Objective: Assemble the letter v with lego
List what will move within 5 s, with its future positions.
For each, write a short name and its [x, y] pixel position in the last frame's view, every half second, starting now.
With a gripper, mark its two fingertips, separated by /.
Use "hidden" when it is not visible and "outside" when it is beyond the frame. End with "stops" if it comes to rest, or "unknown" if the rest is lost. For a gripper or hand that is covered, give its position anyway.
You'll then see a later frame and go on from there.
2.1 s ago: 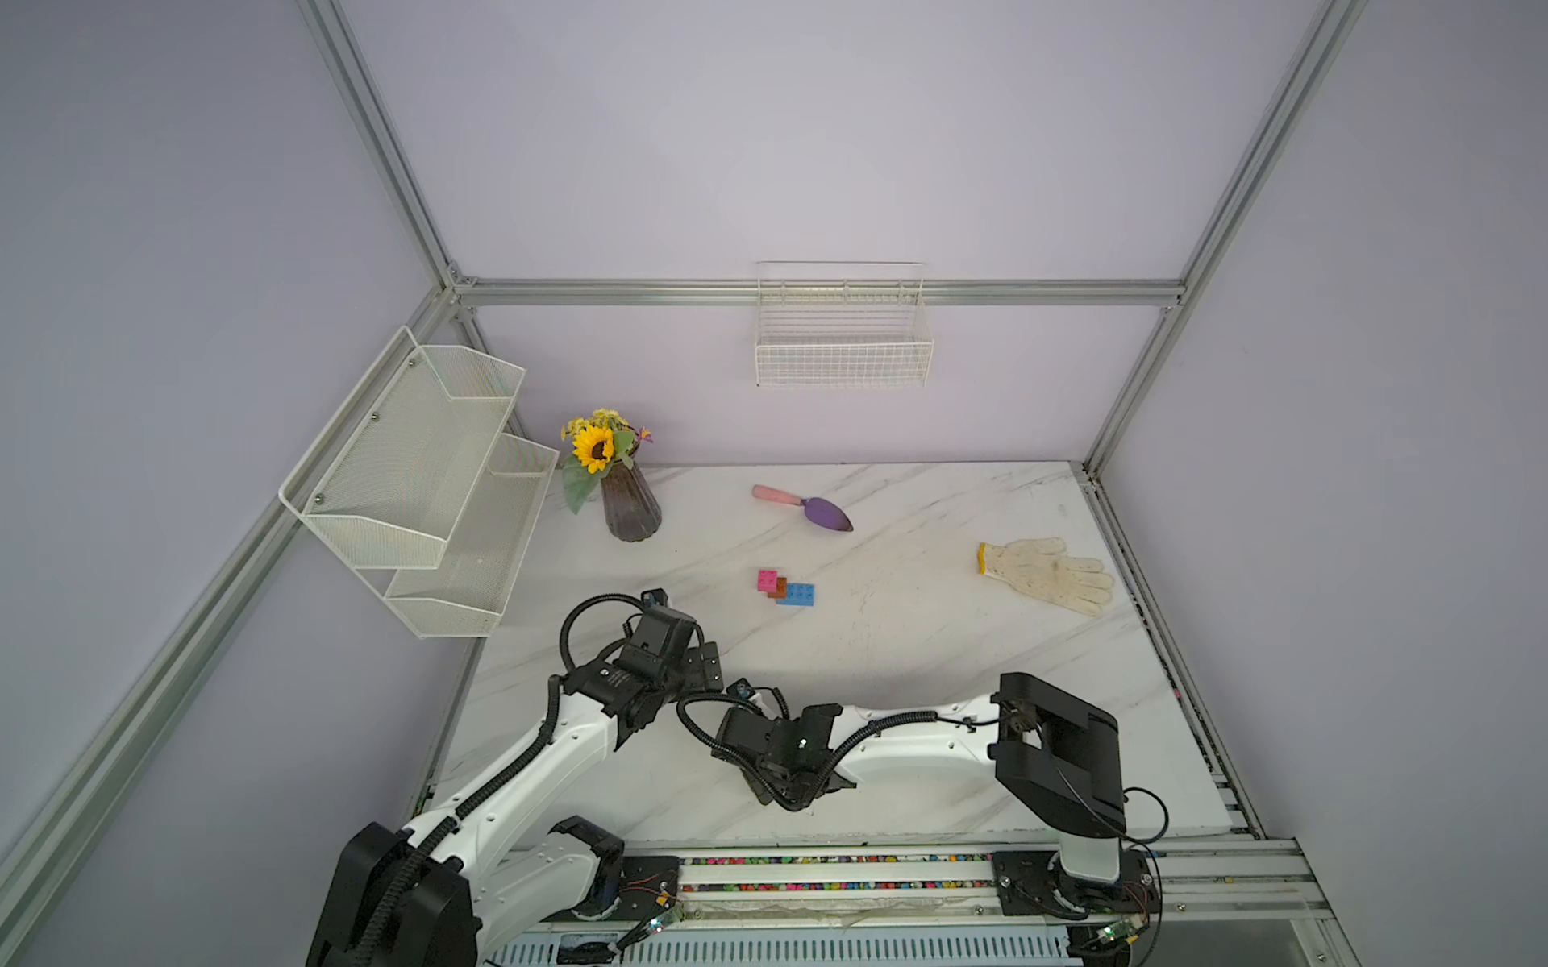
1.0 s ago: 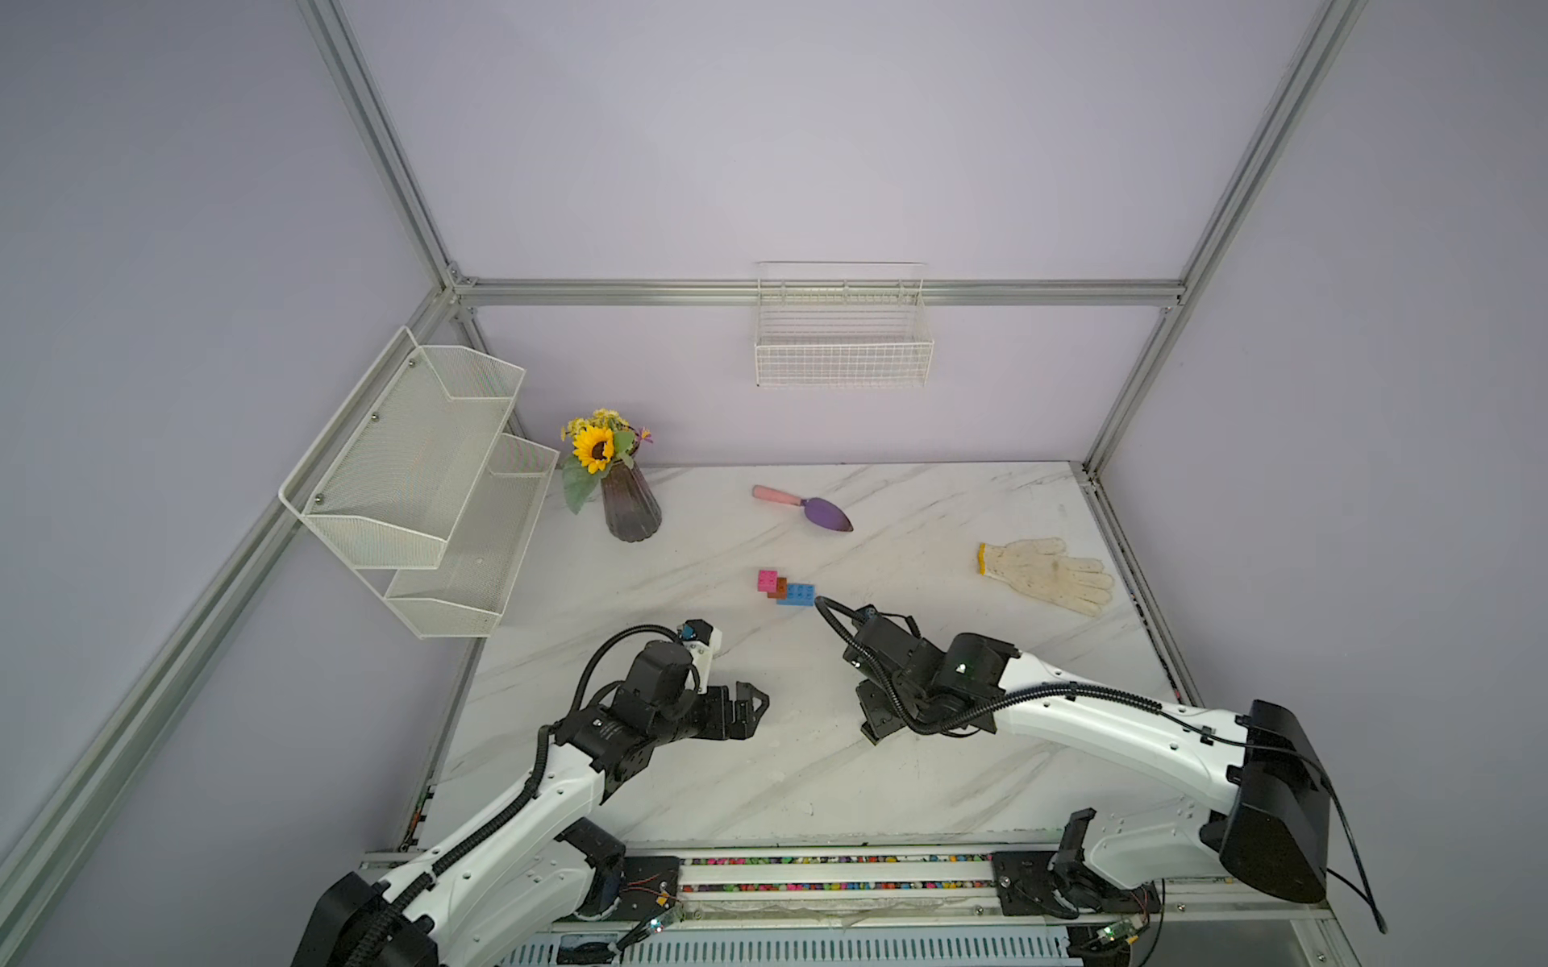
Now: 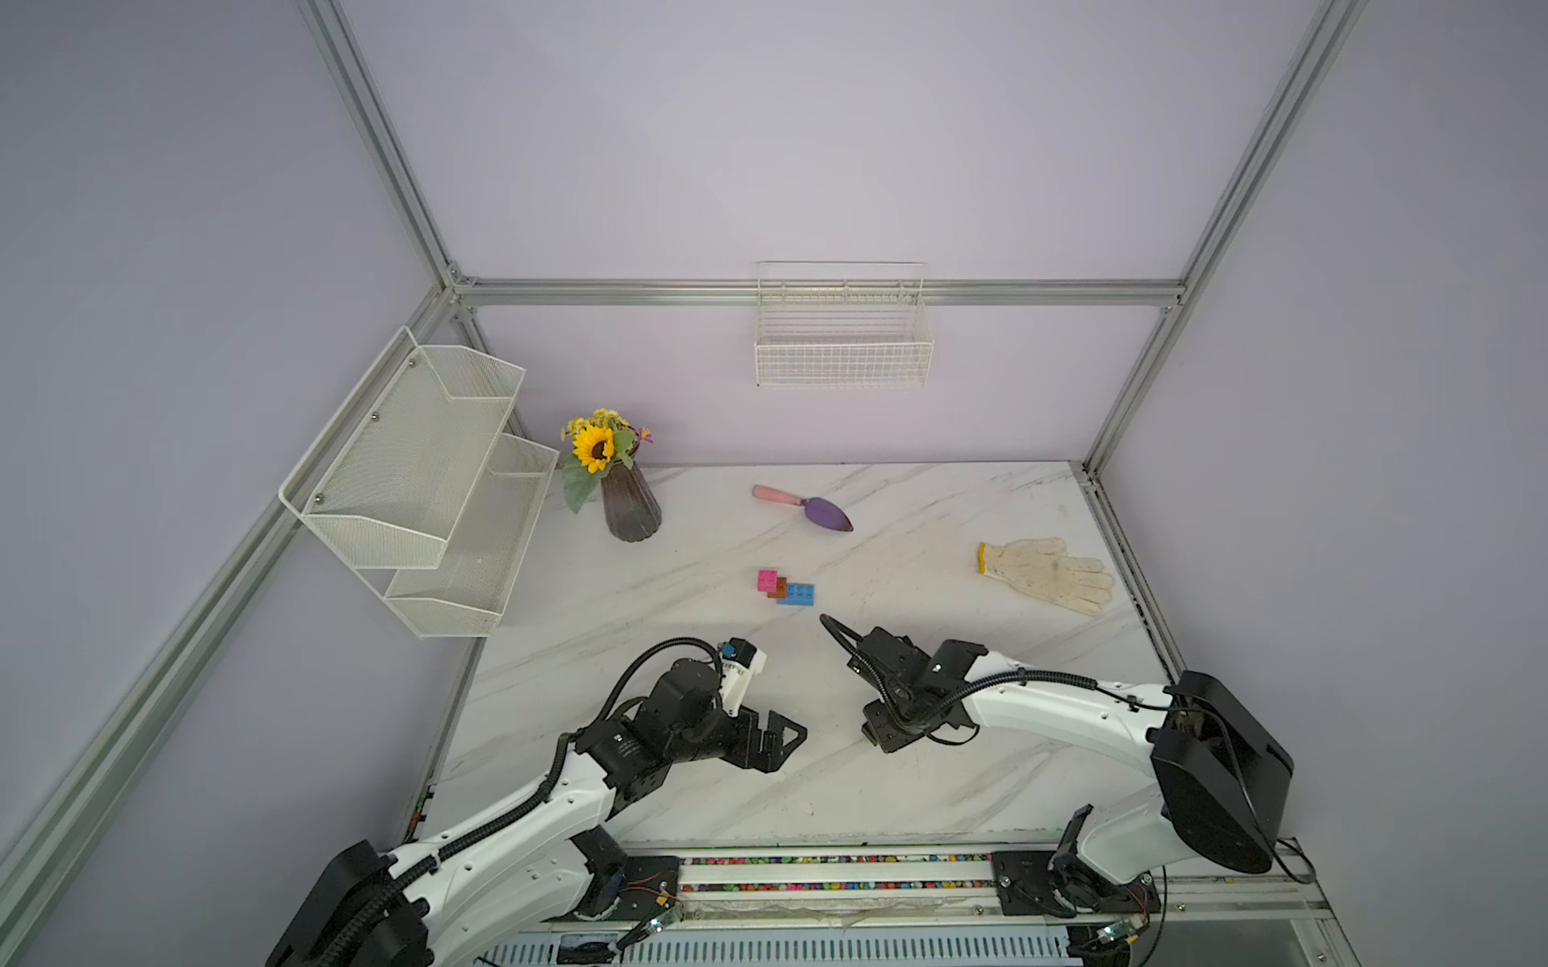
robot's right gripper: [881, 730]/[901, 721] [864, 728]/[883, 719] [848, 711]/[868, 705] [831, 706]/[852, 699] [839, 714]/[860, 707] stops

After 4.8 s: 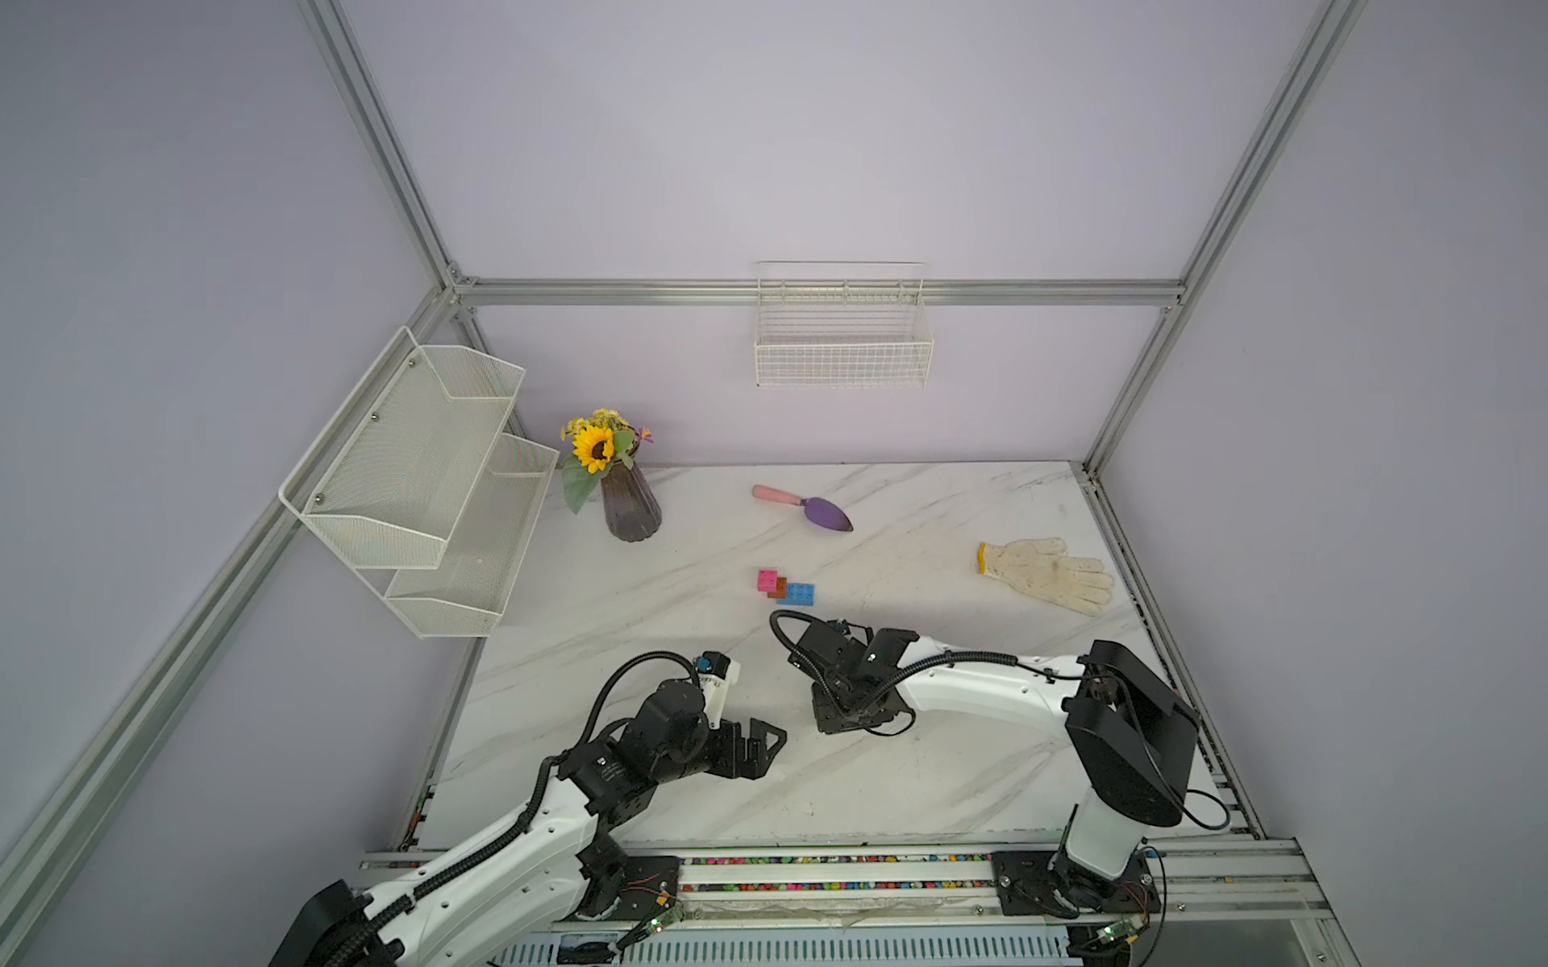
robot's left gripper: [736, 728]/[785, 737] [736, 726]/[787, 735] [736, 723]/[788, 733] [735, 722]/[786, 732] [732, 718]/[784, 727] [720, 708]/[774, 715] [719, 703]/[774, 709] stops
robot's right gripper: [831, 719]/[853, 716] [831, 719]/[853, 717] [830, 719]/[852, 715] [829, 717]/[850, 712] [802, 687]/[821, 679] [805, 681]/[821, 670] [803, 684]/[822, 674] [815, 689]/[833, 679] [815, 698]/[832, 686] stops

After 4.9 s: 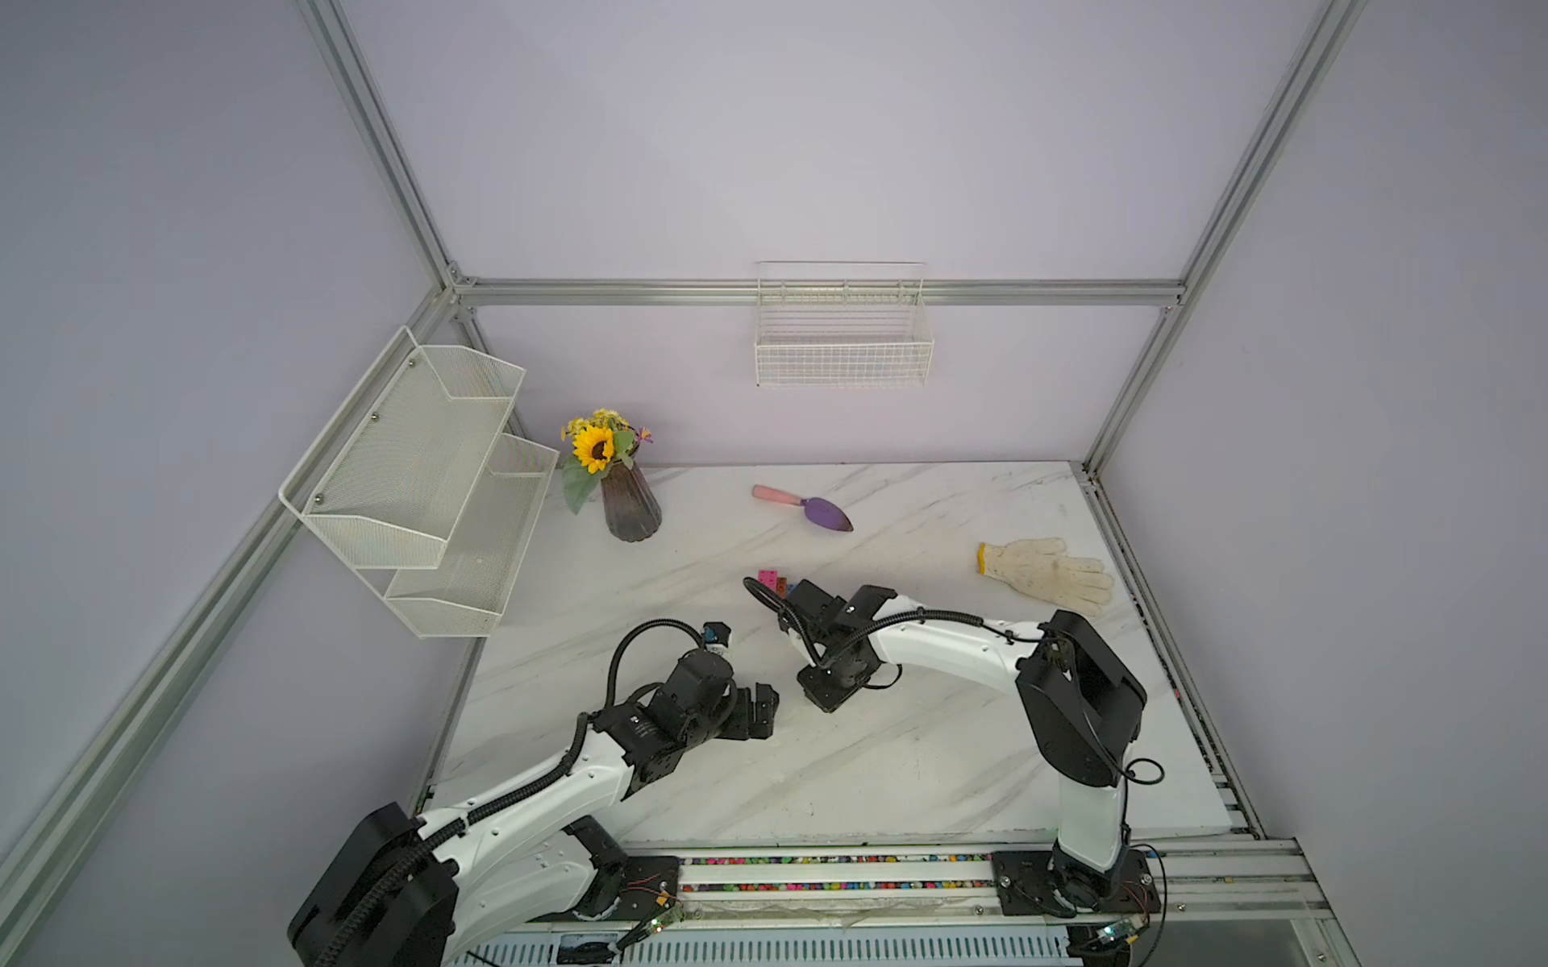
robot's left gripper: [720, 695]/[777, 699] [719, 696]/[776, 699] [719, 696]/[776, 698] [716, 696]/[774, 698] [714, 699]/[772, 701] [713, 704]/[771, 706] [715, 707]/[772, 706] [716, 706]/[774, 703] [721, 690]/[779, 685] [708, 653]/[764, 641] [708, 614]/[760, 600]
robot's right gripper: [820, 707]/[836, 694] [820, 705]/[839, 694] [824, 712]/[841, 700] [821, 709]/[839, 696] [815, 702]/[854, 676] [819, 711]/[857, 691] [812, 702]/[844, 685] [815, 700]/[839, 687] [817, 700]/[833, 689] [812, 649]/[829, 639] [815, 612]/[831, 603]

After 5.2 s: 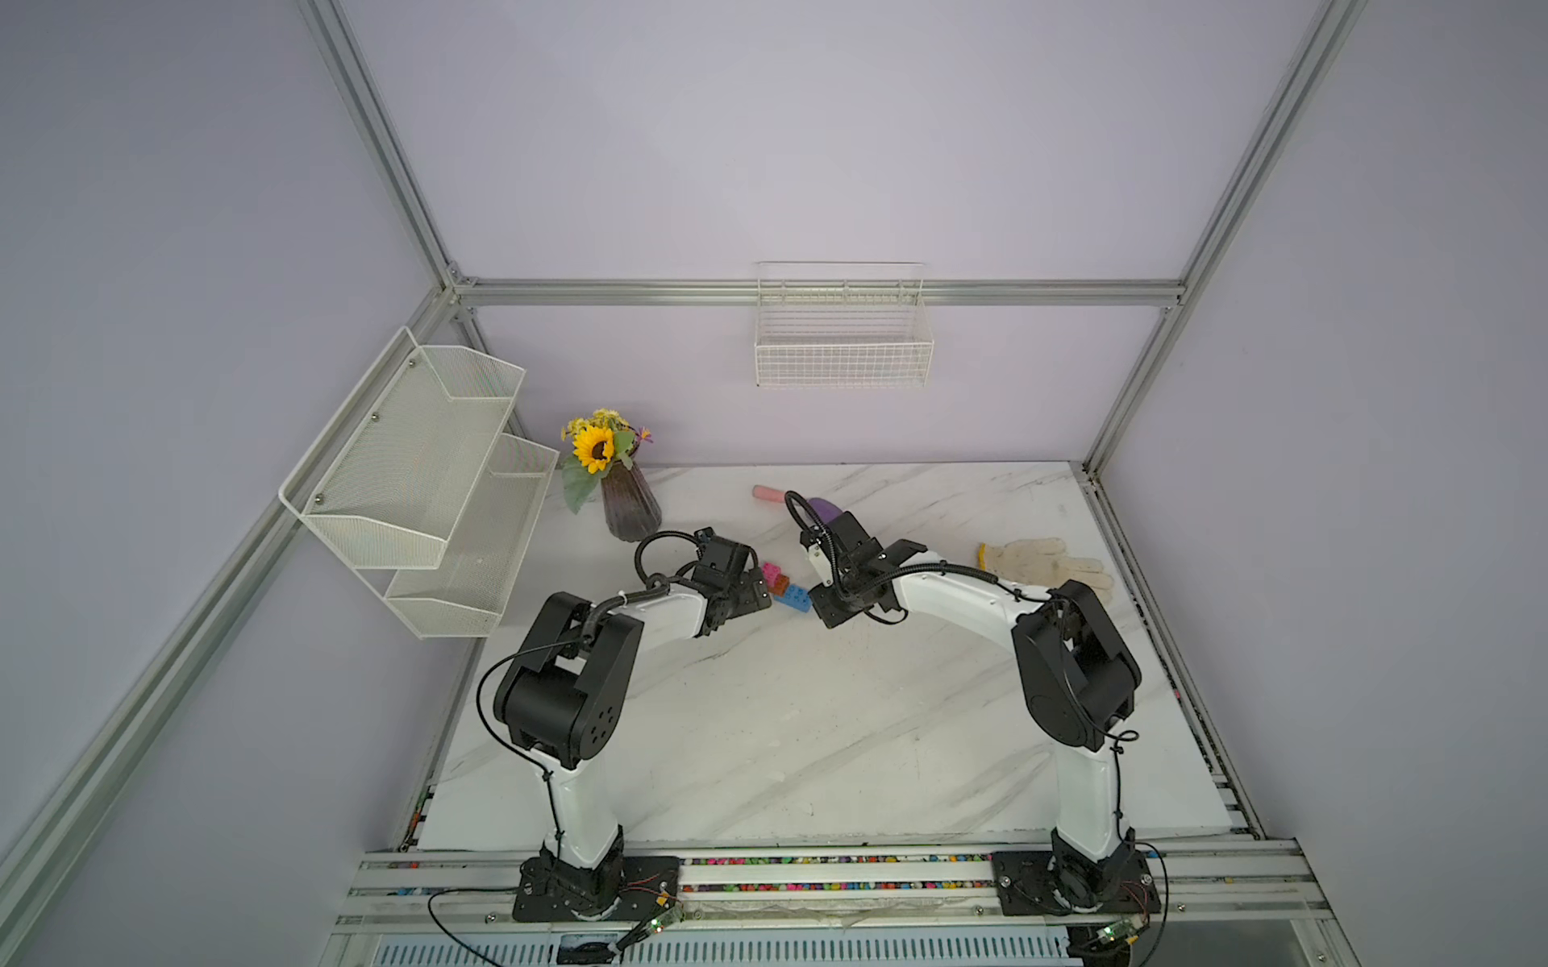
robot's left gripper: [707, 603]/[758, 588] [709, 594]/[759, 578] [702, 613]/[753, 596] [701, 620]/[752, 603] [701, 630]/[752, 612] [710, 639]/[759, 624] [716, 647]/[763, 633] [715, 659]/[762, 644] stops

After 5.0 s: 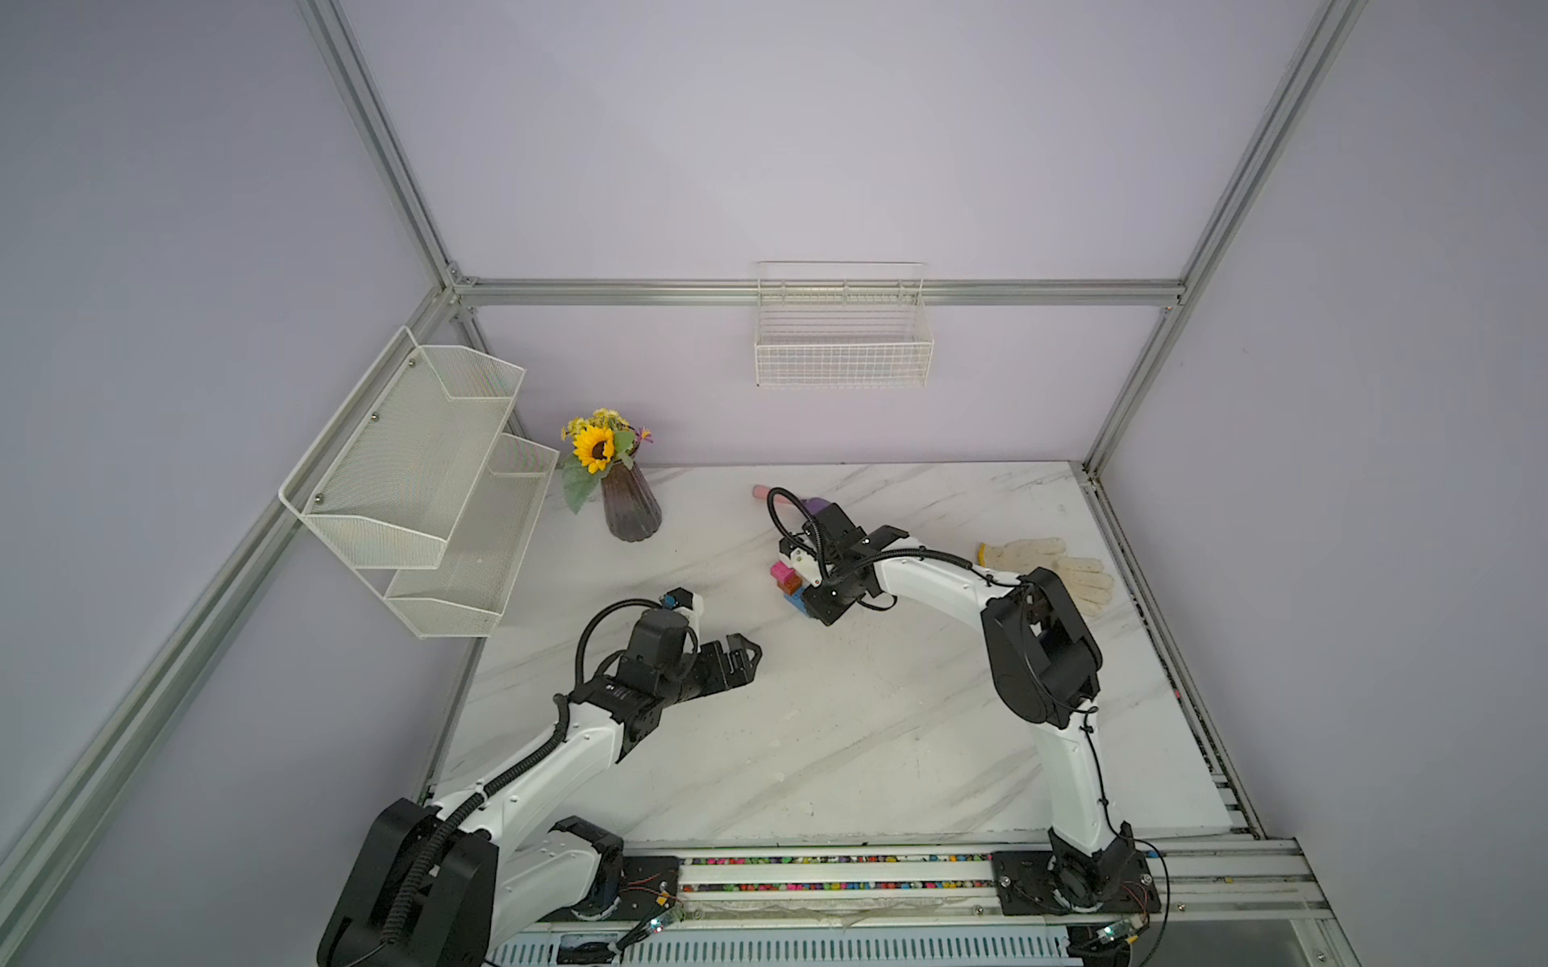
robot's left gripper: [711, 666]/[760, 652] [710, 669]/[759, 655] [709, 666]/[759, 653] [709, 666]/[759, 653] [707, 668]/[759, 655] [707, 669]/[759, 657] [706, 671]/[758, 659] [718, 645]/[767, 637] [717, 645]/[767, 636] [720, 642]/[771, 636] [753, 627]/[804, 629]
robot's right gripper: [812, 617]/[824, 605] [810, 616]/[823, 605] [808, 613]/[822, 602] [792, 622]/[830, 598] [788, 621]/[830, 596] [793, 609]/[816, 593] [791, 604]/[805, 595] [782, 638]/[794, 637] [773, 618]/[802, 629] [809, 588]/[853, 587] [868, 584]/[922, 581]

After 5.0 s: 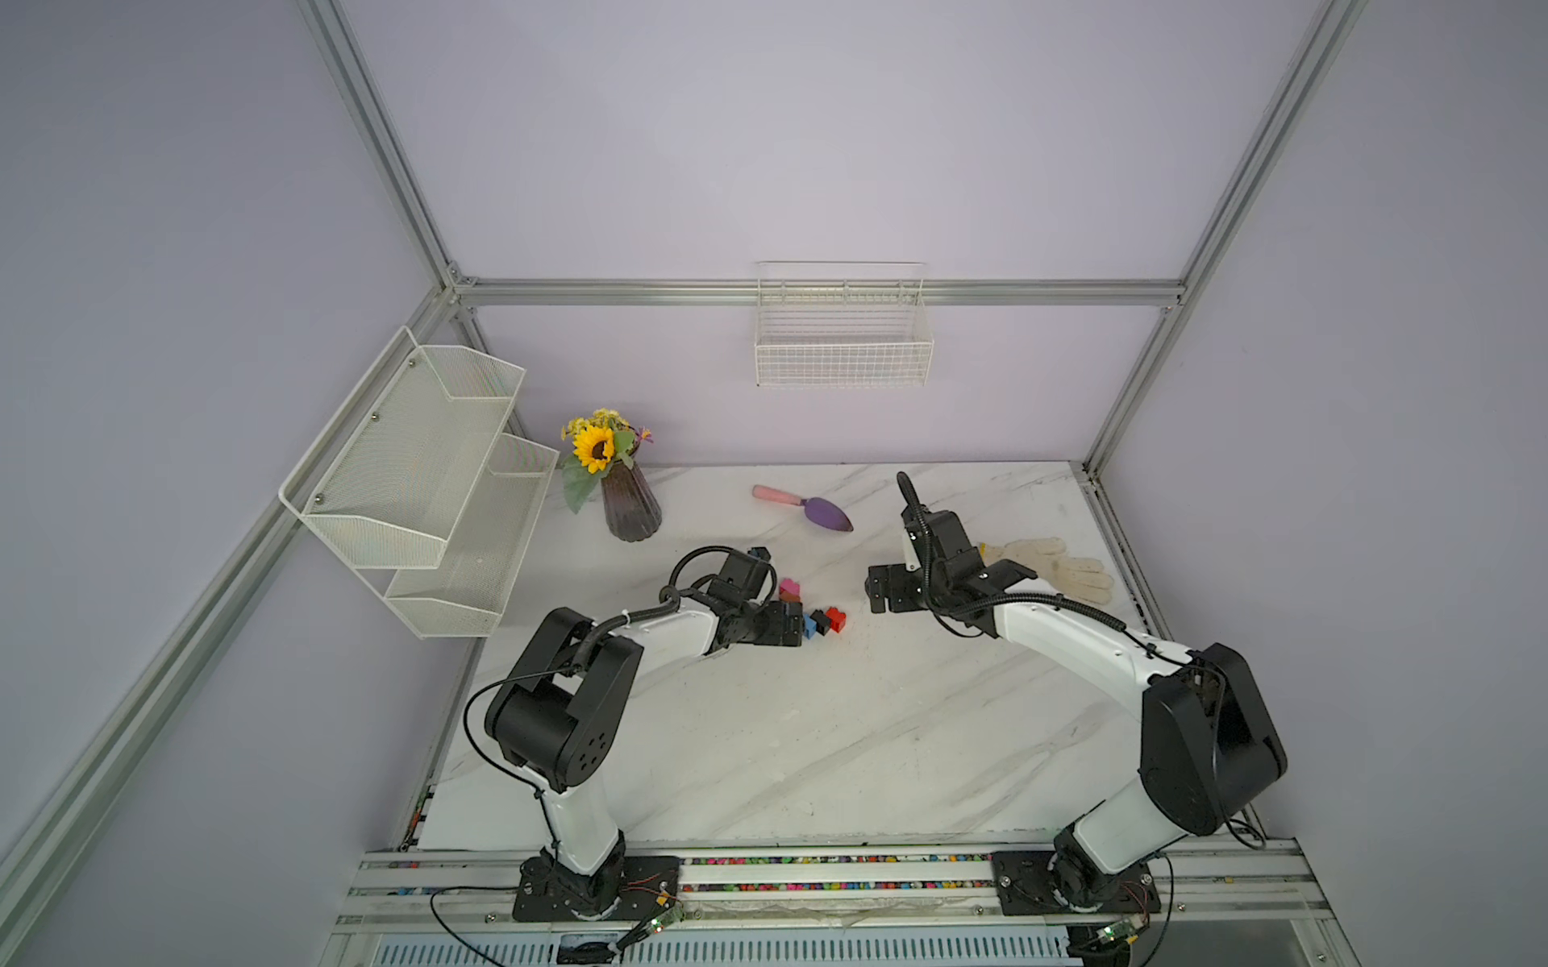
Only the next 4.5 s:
red and black lego piece: [830, 619] [832, 616] [837, 590] stops
robot's left gripper: [753, 627]/[804, 629] [753, 630]/[806, 636] [765, 611]/[818, 617] [735, 617]/[790, 621] [625, 581]/[686, 574] [589, 587]/[651, 581] stops
robot's right gripper: [868, 584]/[922, 581] [883, 596]/[938, 594] [940, 587]/[1000, 588] [1001, 575]/[1060, 590] [987, 581]/[1043, 591] stops

